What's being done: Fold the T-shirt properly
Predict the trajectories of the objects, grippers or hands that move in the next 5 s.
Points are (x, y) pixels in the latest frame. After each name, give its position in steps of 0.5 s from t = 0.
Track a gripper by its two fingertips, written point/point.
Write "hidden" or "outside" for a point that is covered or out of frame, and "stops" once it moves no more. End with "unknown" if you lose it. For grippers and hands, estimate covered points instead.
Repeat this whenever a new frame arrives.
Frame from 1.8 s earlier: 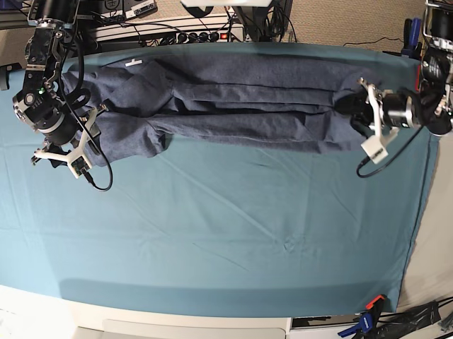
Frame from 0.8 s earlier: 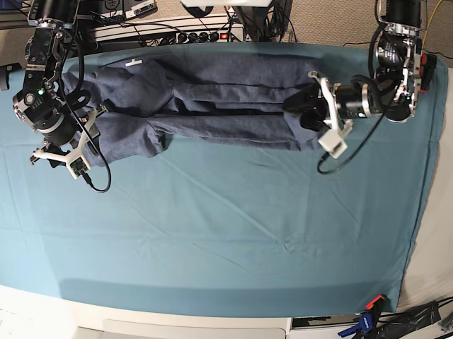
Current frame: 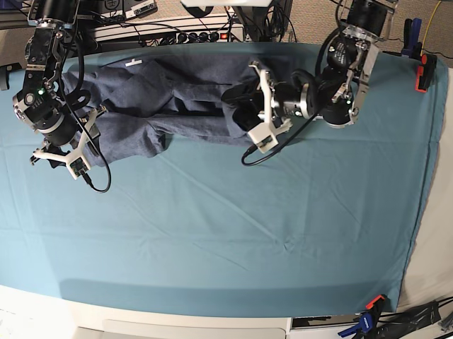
robot's left gripper: (228, 104)/(227, 102) (220, 107)/(219, 105) (203, 97)/(202, 95) (203, 99)/(202, 97) (204, 109)/(197, 95) (193, 116)/(183, 99) (234, 173)/(229, 169) (270, 132)/(269, 131) (246, 121)/(245, 121) (217, 121)/(217, 121) (202, 140)/(201, 140)

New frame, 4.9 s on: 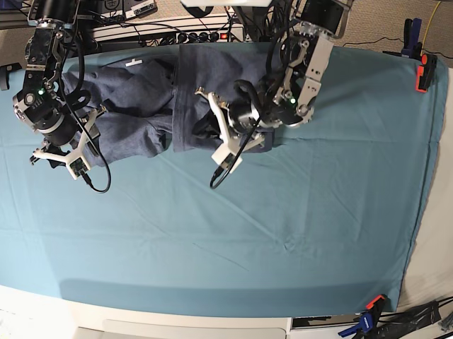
robot's left gripper: (201, 137)/(201, 136) (206, 141)/(206, 141) (207, 141)/(202, 137) (207, 141)/(203, 137) (209, 138)/(204, 134) (201, 128)/(195, 121) (191, 109)/(183, 98) stops
robot's right gripper: (93, 148)/(77, 158) (87, 153)/(70, 161) (62, 162)/(45, 165) (57, 170)/(39, 171) (81, 179)/(65, 175) (95, 174)/(83, 169) (72, 167)/(56, 163) (85, 135)/(69, 133) (71, 120)/(55, 116) (83, 124)/(72, 119) (66, 131)/(55, 126)

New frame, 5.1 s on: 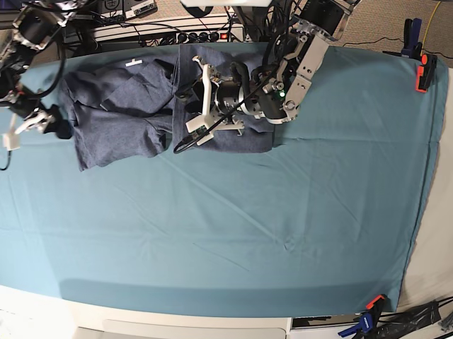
navy blue T-shirt: (174, 102) (174, 102) (174, 102) (174, 102) (173, 102) (173, 102) (176, 107) (186, 105) (198, 103) (212, 100) (217, 100)
robot's left gripper: (190, 109)/(181, 97) (190, 109)/(181, 97) (190, 111)/(181, 98) (190, 115)/(181, 102) (190, 117)/(182, 104) (216, 129)/(207, 117) (263, 143)/(253, 133) (267, 147)/(257, 136) stops
robot's right gripper: (75, 129)/(64, 123) (84, 123)/(73, 118) (104, 125)/(92, 123) (104, 125)/(91, 123) (94, 118)/(93, 118) (98, 127)/(97, 127) (99, 141)/(99, 141) (118, 125)/(116, 126) (146, 123)/(145, 124) (196, 97)/(194, 99) (221, 100)/(219, 102)

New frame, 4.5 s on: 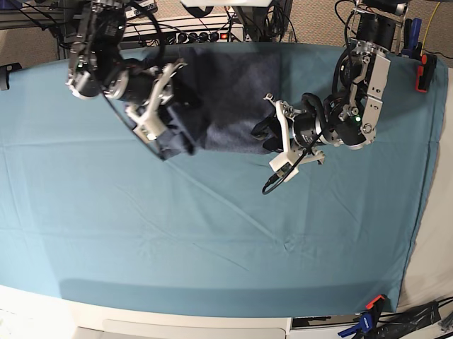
navy blue T-shirt: (212, 100) (217, 100) (220, 101) (220, 101) (220, 101) (221, 102) (220, 103) (220, 106) stops
robot's left gripper: (267, 147)/(257, 136) (267, 147)/(257, 136) (268, 148)/(258, 137) (273, 162)/(262, 150) (282, 187)/(271, 175) (282, 187)/(271, 175) (281, 187)/(270, 175) (283, 188)/(272, 176) (286, 186)/(275, 174) stops
robot's right gripper: (196, 97)/(194, 99) (221, 100)/(219, 102) (226, 104)/(224, 106) (235, 107)/(232, 109) (230, 113)/(228, 115) (245, 109)/(243, 111) (255, 92)/(244, 102) (289, 82)/(281, 96) (252, 116)/(242, 130) (163, 138)/(163, 138) (178, 96)/(177, 96)

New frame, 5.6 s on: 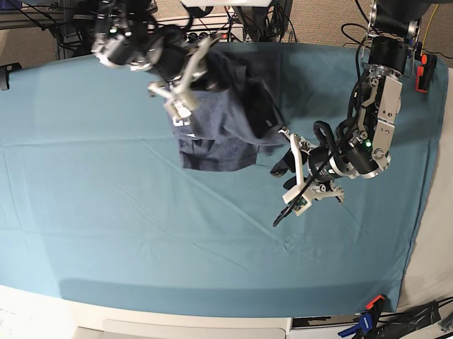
robot's right gripper: (224, 78)/(224, 78) (257, 63)/(256, 64) (234, 111)/(233, 112) (246, 119)/(246, 119) (248, 93)/(248, 93) (249, 84)/(249, 84) (249, 85)/(249, 86) (251, 70)/(239, 82) (248, 75)/(236, 87) (242, 80)/(229, 91) (244, 79)/(234, 88)

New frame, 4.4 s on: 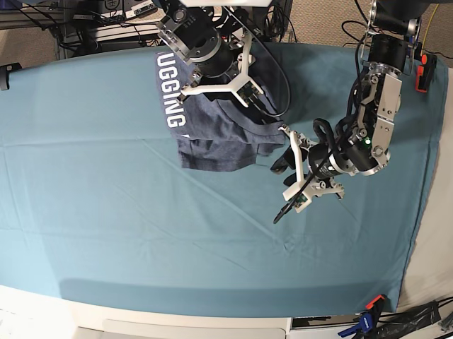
robot's right gripper: (241, 80)/(229, 91) (243, 78)/(231, 89) (247, 78)/(246, 79) (253, 77)/(252, 77) (278, 53)/(277, 54) (243, 101)/(243, 102) (207, 86)/(207, 86) (215, 76)/(215, 76) (224, 84)/(223, 84) (251, 59)/(251, 59) (239, 106)/(239, 106)

